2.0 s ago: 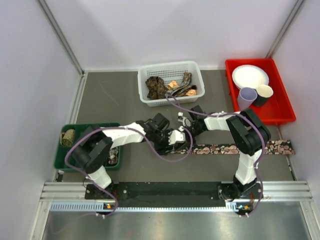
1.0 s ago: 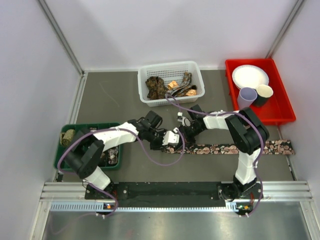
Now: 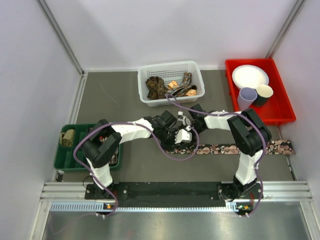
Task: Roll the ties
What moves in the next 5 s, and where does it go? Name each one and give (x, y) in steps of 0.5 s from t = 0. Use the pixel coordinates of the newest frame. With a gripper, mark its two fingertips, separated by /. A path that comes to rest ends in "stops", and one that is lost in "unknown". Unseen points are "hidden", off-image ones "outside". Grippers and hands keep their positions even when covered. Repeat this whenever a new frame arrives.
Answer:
robot's left gripper: (174, 148)/(173, 151) (174, 148)/(173, 151) (174, 148)/(174, 151) (173, 145)/(173, 154) (171, 141)/(170, 153) (175, 147)/(175, 151) (175, 148)/(175, 150) (175, 148)/(175, 150) (175, 146)/(174, 153) (169, 145)/(169, 154) (174, 145)/(173, 149)
robot's right gripper: (177, 149)/(177, 149) (178, 147)/(180, 148) (177, 147)/(179, 148) (179, 149)/(179, 149) (180, 149)/(180, 149) (179, 148)/(180, 149) (179, 149)/(181, 150) (181, 149)/(181, 149) stops

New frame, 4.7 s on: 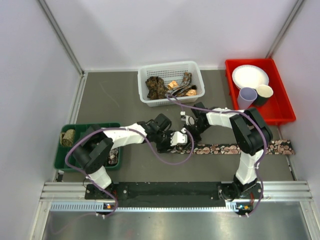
robot's left gripper: (170, 146)/(170, 152) (177, 144)/(177, 148) (182, 147)/(182, 151) (181, 148)/(181, 150) (181, 148)/(180, 150) (181, 148)/(180, 150) (178, 145)/(178, 157) (175, 141)/(176, 157) (179, 141)/(179, 156) (182, 149)/(181, 154) (181, 147)/(180, 157)
robot's right gripper: (183, 149)/(183, 149) (183, 149)/(183, 149) (183, 149)/(183, 149) (186, 149)/(188, 149) (187, 143)/(191, 145) (184, 147)/(186, 147) (187, 149)/(187, 149) stops

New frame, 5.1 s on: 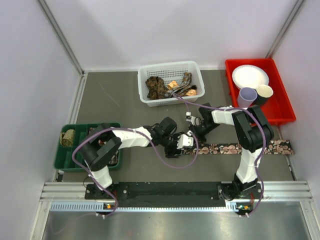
robot's left gripper: (180, 147)/(179, 157) (177, 147)/(178, 155) (183, 145)/(183, 151) (188, 146)/(188, 151) (186, 148)/(186, 152) (186, 148)/(186, 152) (186, 149)/(186, 152) (186, 149)/(186, 152) (184, 144)/(185, 155) (186, 143)/(187, 156) (191, 148)/(191, 153)

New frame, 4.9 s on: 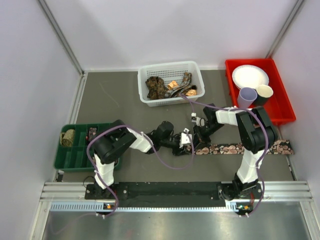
robot's left gripper: (191, 147)/(191, 154) (189, 147)/(189, 151) (183, 143)/(183, 152) (180, 143)/(181, 154) (187, 145)/(187, 150) (188, 145)/(188, 149) (187, 145)/(187, 149) (187, 145)/(187, 149) (187, 145)/(187, 149) (186, 142)/(187, 153) (193, 143)/(192, 154)
robot's right gripper: (192, 150)/(192, 150) (192, 148)/(192, 148) (190, 148)/(190, 148) (190, 148)/(190, 148) (190, 149)/(190, 149) (190, 148)/(190, 148) (195, 144)/(197, 145) (191, 145)/(194, 146) (191, 147)/(191, 147) (194, 151)/(194, 151) (194, 151)/(194, 151)

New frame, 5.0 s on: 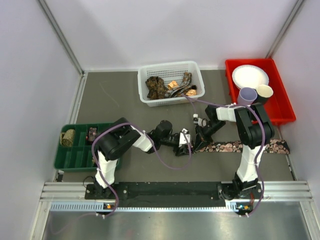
robot's left gripper: (193, 142)/(192, 154) (194, 146)/(193, 151) (191, 144)/(191, 149) (188, 141)/(189, 146) (188, 141)/(188, 146) (187, 141)/(188, 146) (187, 141)/(188, 146) (187, 139)/(188, 148) (188, 139)/(189, 149) (191, 140)/(191, 150) (191, 142)/(190, 148)
robot's right gripper: (194, 151)/(194, 151) (195, 151)/(195, 151) (199, 143)/(199, 143) (198, 145)/(198, 145) (196, 144)/(197, 144) (186, 140)/(188, 141) (185, 142)/(189, 143) (187, 144)/(187, 144) (190, 146)/(190, 146) stops

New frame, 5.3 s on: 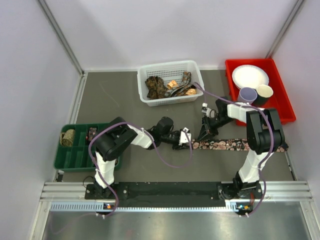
robot's left gripper: (191, 142)/(190, 148) (191, 142)/(191, 147) (189, 141)/(190, 146) (189, 141)/(190, 146) (189, 141)/(190, 146) (186, 136)/(188, 147) (190, 138)/(191, 147) (192, 140)/(193, 146) (192, 140)/(192, 146) (192, 140)/(192, 146) (191, 136)/(191, 147)
robot's right gripper: (198, 141)/(198, 141) (200, 144)/(200, 144) (199, 144)/(199, 144) (194, 139)/(196, 140) (189, 142)/(190, 142) (191, 142)/(191, 142) (193, 143)/(193, 143) (195, 141)/(197, 142) (193, 138)/(197, 139) (193, 141)/(194, 141) (195, 142)/(195, 142)

